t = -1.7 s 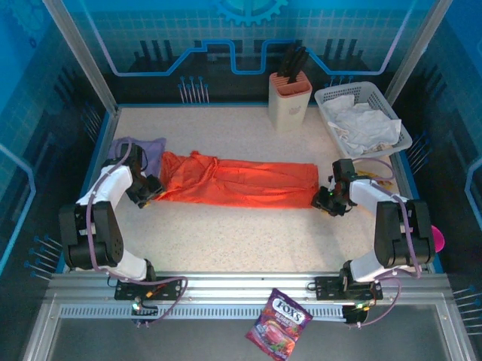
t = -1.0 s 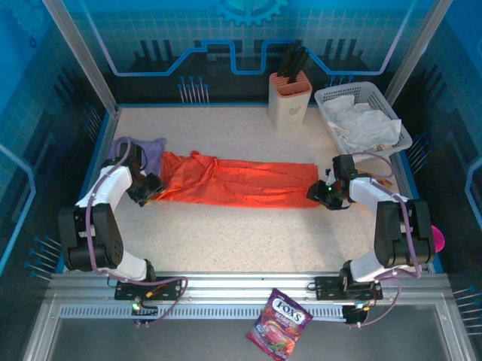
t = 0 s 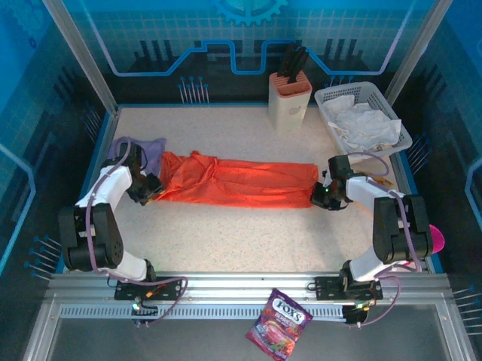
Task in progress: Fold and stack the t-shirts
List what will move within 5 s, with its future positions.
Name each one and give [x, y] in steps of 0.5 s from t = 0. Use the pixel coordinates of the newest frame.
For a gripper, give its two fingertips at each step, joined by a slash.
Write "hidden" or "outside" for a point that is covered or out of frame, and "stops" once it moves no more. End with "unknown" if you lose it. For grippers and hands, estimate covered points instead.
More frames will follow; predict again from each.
orange t-shirt: [236, 181] [248, 184] [251, 185] [251, 185] [251, 186] [252, 186] [252, 186] [252, 186] [253, 185] [254, 182] [252, 180]
robot's left gripper: [152, 199]/[161, 193] [165, 202]/[177, 196] [177, 193]/[189, 189] [180, 187]/[180, 187] [168, 189]/[178, 188] [181, 178]/[192, 174] [198, 157]/[207, 152] [184, 176]/[196, 170] [205, 185]/[215, 178] [205, 176]/[215, 171] [207, 154]/[217, 150]
robot's right gripper: [313, 202]/[313, 202] [326, 205]/[326, 205] [328, 205]/[328, 205] [328, 205]/[328, 205] [331, 205]/[331, 205] [330, 205]/[330, 205] [329, 204]/[331, 205] [324, 199]/[339, 208] [297, 172]/[316, 176] [294, 177]/[310, 182] [283, 198]/[299, 204]

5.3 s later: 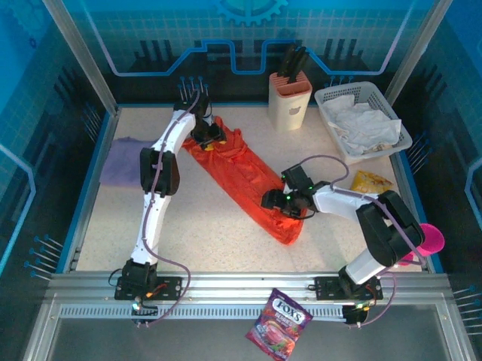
orange t-shirt: [248, 177] [244, 182] [244, 182] [241, 182] [238, 187] [236, 190] [235, 194] [237, 192] [239, 189] stops
robot's left gripper: [214, 149]/[223, 144] [219, 147]/[229, 142] [205, 156]/[215, 150] [215, 148]/[223, 142] [229, 149]/[238, 143] [211, 146]/[219, 139] [205, 137]/[215, 130] [215, 152]/[225, 146] [224, 142]/[233, 135] [229, 141]/[237, 132] [209, 193]/[219, 186]
robot's right gripper: [265, 206]/[281, 212] [265, 213]/[284, 219] [272, 207]/[291, 206] [258, 215]/[275, 217] [225, 226]/[242, 227] [239, 228]/[258, 230] [258, 234]/[280, 235] [265, 227]/[291, 227] [271, 221]/[297, 223] [267, 218]/[290, 219] [272, 235]/[287, 237]

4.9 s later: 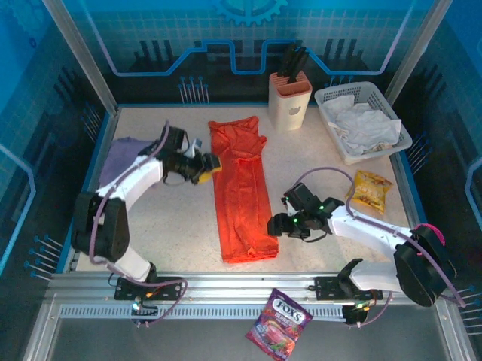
orange t-shirt: [241, 189] [241, 189] [241, 189] [241, 189] [241, 189] [241, 189] [241, 189] [241, 189] [240, 184] [239, 172] [238, 166]
robot's left gripper: [211, 176]/[221, 168] [207, 241]/[218, 235] [216, 260]/[228, 254] [219, 260]/[230, 253] [220, 260]/[230, 253] [220, 262]/[230, 255] [224, 260]/[233, 255] [226, 258]/[231, 255] [223, 246]/[224, 246] [220, 208]/[221, 208] [221, 182]/[221, 182]
robot's right gripper: [271, 231]/[286, 233] [273, 247]/[288, 251] [271, 251]/[283, 254] [271, 251]/[282, 254] [269, 249]/[279, 252] [271, 250]/[281, 252] [271, 250]/[280, 252] [267, 246]/[275, 248] [271, 246]/[271, 246] [258, 200]/[259, 200] [261, 180]/[262, 181]

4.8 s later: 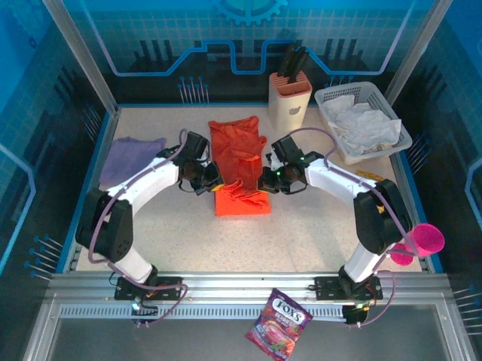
robot's left gripper: [221, 186]/[221, 186] [217, 175]/[217, 174] [217, 168]/[217, 168] [209, 160]/[218, 153] [220, 180]/[228, 172] [223, 178]/[231, 170] [222, 164]/[229, 156] [216, 159]/[223, 151] [230, 177]/[237, 169] [231, 176]/[238, 168] [230, 160]/[235, 152]
robot's right gripper: [259, 189]/[260, 189] [260, 173]/[261, 173] [256, 168]/[257, 168] [251, 160]/[266, 167] [244, 171]/[260, 179] [235, 172]/[251, 182] [232, 158]/[246, 169] [235, 153]/[249, 165] [243, 160]/[258, 171] [238, 176]/[253, 188] [233, 179]/[247, 191]

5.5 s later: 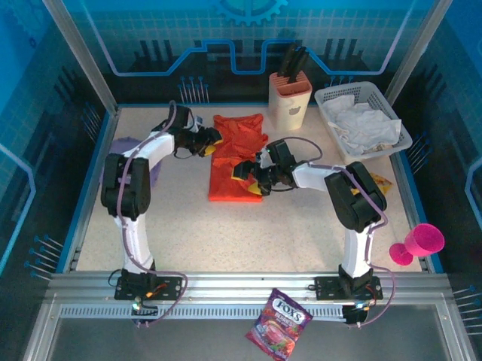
orange t-shirt: [237, 159] [237, 159] [237, 159] [237, 159] [237, 159] [237, 159] [238, 160] [236, 174] [235, 189] [233, 183] [230, 170]
robot's left gripper: [215, 149]/[222, 141] [206, 187]/[215, 179] [208, 202]/[216, 194] [210, 201]/[217, 194] [212, 199]/[217, 193] [214, 195]/[214, 195] [216, 196]/[216, 196] [215, 213]/[216, 213] [212, 233]/[212, 233] [213, 217]/[213, 216] [211, 188]/[212, 188]
robot's right gripper: [233, 177]/[248, 189] [250, 169]/[267, 178] [256, 197]/[269, 203] [253, 198]/[264, 204] [251, 195]/[261, 200] [257, 198]/[257, 199] [259, 199]/[259, 199] [264, 209]/[264, 209] [266, 230]/[267, 230] [263, 211]/[263, 211] [258, 185]/[259, 185]

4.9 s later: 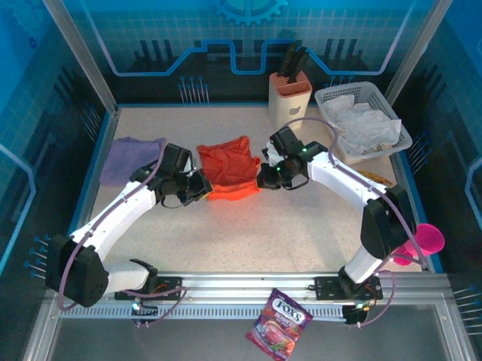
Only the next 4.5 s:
orange t-shirt: [230, 169] [230, 172] [231, 178] [232, 184] [232, 186] [231, 180] [229, 174] stops
robot's left gripper: [211, 192]/[211, 192] [210, 203]/[210, 203] [211, 237]/[211, 237] [203, 195]/[203, 195] [208, 170]/[208, 170] [203, 167]/[203, 167] [197, 162]/[202, 156] [197, 141]/[204, 132] [221, 154]/[226, 146] [220, 150]/[225, 143]
robot's right gripper: [259, 187]/[259, 187] [262, 195]/[263, 195] [270, 232]/[270, 232] [254, 187]/[255, 187] [249, 165]/[249, 165] [247, 159]/[248, 159] [237, 147]/[253, 152] [239, 136]/[258, 141] [219, 166]/[236, 173] [219, 176]/[234, 184]

